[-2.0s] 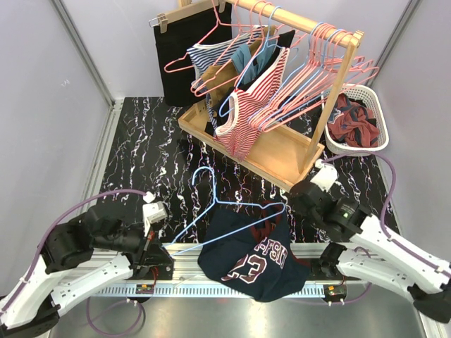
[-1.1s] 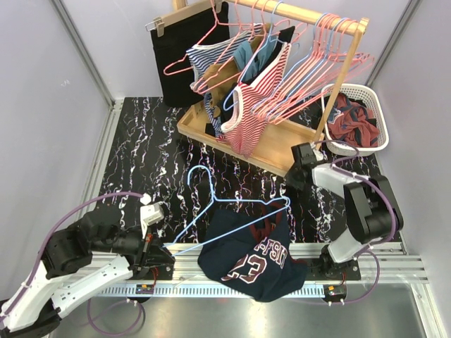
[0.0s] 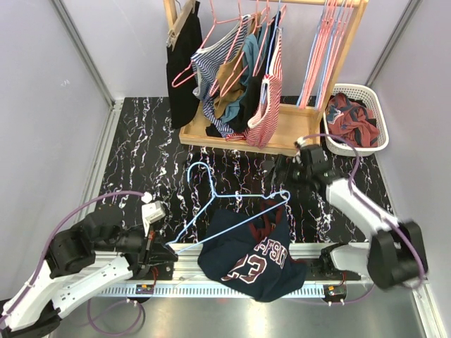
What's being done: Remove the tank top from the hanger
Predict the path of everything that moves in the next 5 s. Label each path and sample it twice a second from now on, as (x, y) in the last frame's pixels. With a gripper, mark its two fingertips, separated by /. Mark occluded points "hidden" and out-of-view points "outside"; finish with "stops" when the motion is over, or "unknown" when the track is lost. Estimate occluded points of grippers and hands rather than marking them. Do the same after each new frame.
navy lettered tank top: (254, 254) (251, 254) (248, 254) (270, 234) (330, 176) (364, 109) (358, 103) (355, 108) stops
light blue hanger: (225, 207) (218, 202) (211, 196) (209, 194) (214, 195) (223, 197) (226, 199) (228, 200) (232, 214) (225, 254) (226, 258)
robot's left gripper: (178, 258)/(178, 258) (172, 253)/(172, 253) (168, 250)/(168, 250) (168, 249)/(168, 249) (173, 251)/(173, 251) (179, 252)/(179, 252) (183, 252)/(183, 252) (184, 252)/(184, 252) (181, 260)/(181, 260) (161, 294)/(161, 294) (160, 296)/(160, 296)
robot's right gripper: (266, 181)/(285, 187) (266, 209)/(287, 214) (245, 257)/(265, 252) (270, 206)/(273, 207) (341, 175)/(343, 178) (383, 67)/(384, 70) (347, 94)/(354, 113) (381, 71)/(395, 95) (325, 146)/(342, 154) (291, 243)/(280, 218) (285, 264)/(276, 246)

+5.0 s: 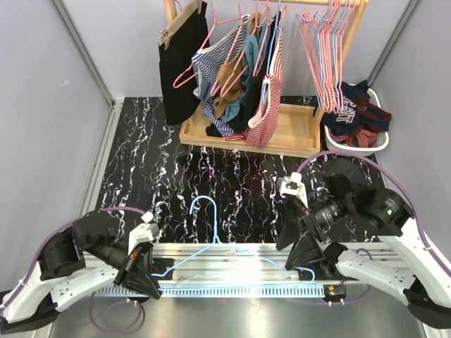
light blue hanger: (226, 258) (227, 244) (227, 231) (305, 148) (343, 82) (313, 41) (305, 36) (308, 49) (305, 51) (301, 50) (299, 49)
robot's left gripper: (161, 296)/(161, 296) (164, 289)/(164, 289) (158, 247)/(163, 270) (136, 211)/(154, 222) (150, 210)/(168, 220) (150, 213)/(165, 224) (155, 215)/(170, 226) (157, 214)/(172, 225) (167, 211)/(181, 223) (166, 211)/(179, 223) (164, 213)/(176, 224)
robot's right gripper: (286, 266)/(277, 248) (287, 278)/(284, 271) (287, 261)/(287, 261) (332, 209)/(332, 209) (304, 152)/(304, 152) (303, 105)/(303, 105) (294, 91)/(294, 91) (286, 132)/(311, 135) (291, 188)/(291, 188) (292, 163)/(292, 163) (302, 157)/(302, 157)

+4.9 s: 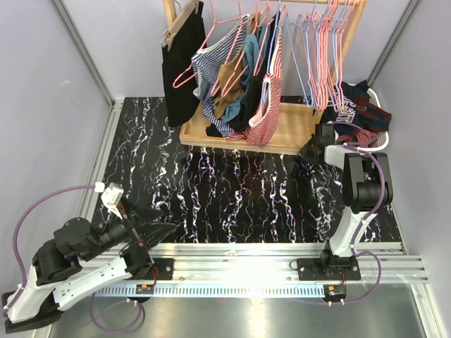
wooden clothes rack: (262, 76) (262, 76) (262, 76) (262, 76) (262, 76) (262, 76) (260, 76) (254, 77) (230, 79) (219, 82) (216, 83)
light blue hanger: (299, 49) (300, 50) (301, 50) (302, 51) (304, 50) (304, 49) (302, 48) (297, 48) (275, 48) (271, 49) (268, 50)
light blue hanger: (273, 49) (273, 49) (273, 49) (273, 49) (273, 49) (273, 49) (273, 50) (273, 51) (248, 53) (240, 56) (239, 56)
red and white striped tank top: (264, 101) (264, 101) (264, 101) (264, 101) (264, 101) (264, 101) (264, 101) (264, 101) (243, 104) (238, 106) (237, 106)
robot's left gripper: (164, 212)/(175, 224) (173, 206)/(191, 209) (166, 179)/(182, 166) (180, 135)/(194, 121) (170, 140)/(187, 131) (168, 139)/(185, 134) (176, 139)/(185, 136) (179, 145)/(183, 143) (162, 149)/(166, 147) (155, 157)/(159, 155) (142, 159)/(160, 147)
robot's right gripper: (300, 157)/(300, 157) (285, 165)/(285, 165) (288, 176)/(290, 177) (293, 195)/(295, 195) (295, 199)/(296, 199) (295, 200)/(296, 201) (294, 200)/(296, 201) (293, 201)/(294, 201) (293, 200)/(294, 201) (291, 198)/(292, 199) (285, 198)/(292, 201)

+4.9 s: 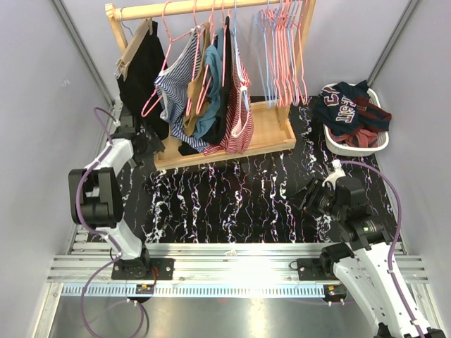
light blue hanger: (266, 51) (272, 49) (260, 47) (262, 43) (268, 45) (274, 46) (274, 47) (272, 47) (271, 45) (272, 46) (274, 49)
light blue hanger: (240, 56) (238, 56) (239, 56) (245, 56) (258, 55) (270, 54) (270, 53) (271, 50) (268, 47) (272, 55) (281, 91)
red and white striped tank top: (237, 106) (237, 106) (237, 106) (238, 106) (242, 106) (248, 107) (248, 106) (250, 105) (249, 100) (253, 102) (262, 138)
robot's left gripper: (143, 163)/(162, 151) (148, 167)/(166, 155) (162, 182)/(179, 180) (163, 189)/(180, 192) (164, 190)/(181, 193) (165, 188)/(182, 193) (165, 188)/(182, 193) (165, 187)/(182, 192) (167, 186)/(183, 191) (167, 186)/(183, 191) (167, 178)/(183, 186)
robot's right gripper: (287, 198)/(293, 201) (276, 196)/(286, 197) (250, 120)/(266, 115) (236, 99)/(256, 94) (244, 94)/(255, 90) (260, 79)/(270, 75) (254, 91)/(266, 87) (263, 90)/(273, 89) (270, 94)/(271, 94) (277, 93)/(279, 93) (298, 163)/(299, 162)

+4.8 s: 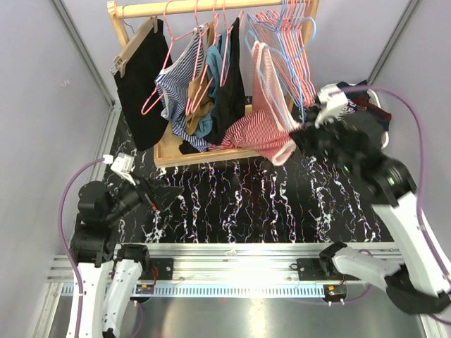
light blue hanger: (283, 74) (276, 126) (271, 162) (269, 171) (267, 179) (269, 189) (272, 198) (275, 202) (276, 203) (278, 203) (272, 210)
red and white striped tank top: (264, 120) (259, 177) (254, 212) (252, 215) (249, 217) (244, 219) (239, 220) (241, 222) (247, 224) (255, 227) (254, 232)
robot's left gripper: (165, 181)/(182, 187) (180, 179)/(190, 195) (184, 179)/(194, 197) (204, 178)/(222, 189) (207, 170)/(207, 170) (181, 165)/(181, 165) (181, 166)/(181, 166) (192, 161)/(192, 161) (202, 165)/(202, 165) (202, 181)/(202, 181) (197, 186)/(197, 186)
robot's right gripper: (292, 133)/(293, 132) (322, 209)/(322, 207) (287, 220)/(287, 219) (281, 215)/(281, 214) (287, 223)/(287, 222) (292, 235)/(292, 234) (298, 246)/(298, 245) (298, 251)/(298, 250) (300, 256)/(300, 255) (310, 246)/(310, 245) (307, 249)/(308, 248)

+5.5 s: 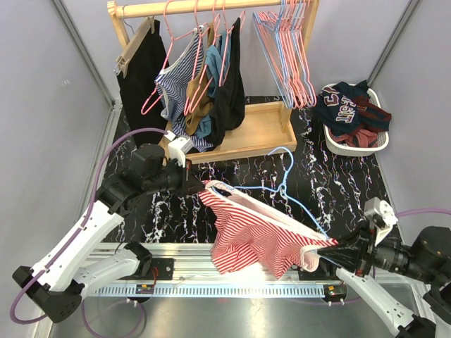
light blue hanger: (278, 208) (277, 208) (279, 196) (275, 191) (246, 220) (243, 222) (240, 222) (231, 198) (224, 177) (222, 180) (221, 195)
red and white striped tank top: (260, 230) (262, 234) (266, 239) (267, 245) (263, 251) (264, 250) (263, 250) (263, 243) (263, 236) (266, 230) (273, 220)
robot's left gripper: (204, 186)/(204, 186) (207, 188)/(207, 188) (189, 187)/(206, 197) (193, 188)/(205, 200) (180, 186)/(195, 204) (197, 227)/(196, 248) (192, 255)/(192, 255) (193, 226)/(193, 226) (197, 217)/(197, 217) (191, 217)/(191, 217) (186, 236)/(186, 236)
robot's right gripper: (319, 249)/(319, 248) (318, 254)/(318, 252) (330, 232)/(331, 231) (310, 228)/(310, 227) (293, 246)/(293, 245) (296, 249)/(296, 248) (293, 245)/(293, 244) (293, 202)/(318, 194) (266, 220)/(288, 220) (276, 212)/(276, 212) (305, 197)/(305, 197)

